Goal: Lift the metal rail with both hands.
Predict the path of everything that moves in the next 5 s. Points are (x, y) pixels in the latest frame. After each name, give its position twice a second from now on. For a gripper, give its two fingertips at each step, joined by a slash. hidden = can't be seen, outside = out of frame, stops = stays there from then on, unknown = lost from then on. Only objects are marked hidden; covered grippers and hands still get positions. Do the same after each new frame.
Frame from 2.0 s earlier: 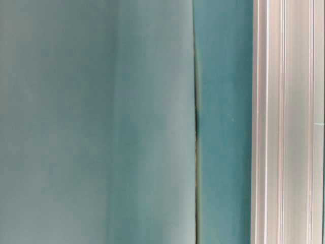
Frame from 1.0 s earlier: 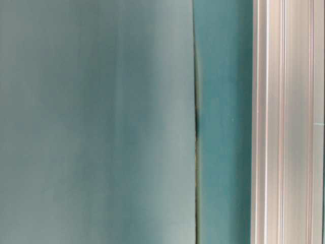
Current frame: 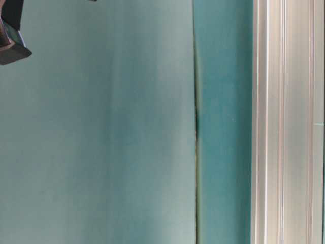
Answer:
silver aluminium rail: (288, 123) (288, 123) (288, 123) (288, 123) (288, 123) (288, 123) (288, 123) (287, 123) (275, 121) (176, 117) (111, 116)

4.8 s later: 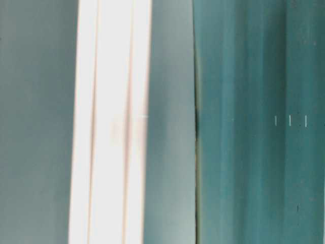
silver aluminium rail: (111, 116) hidden hidden hidden hidden hidden (46, 112) (153, 119) (227, 121) (269, 124) (284, 124)

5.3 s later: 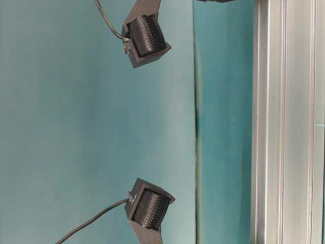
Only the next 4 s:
silver aluminium rail: (288, 124) (288, 124) (288, 123) (287, 118) (287, 114) stops
right black gripper: outside outside outside outside (289, 7)/(305, 0) (234, 15)/(251, 3) (139, 25)/(142, 13) outside outside

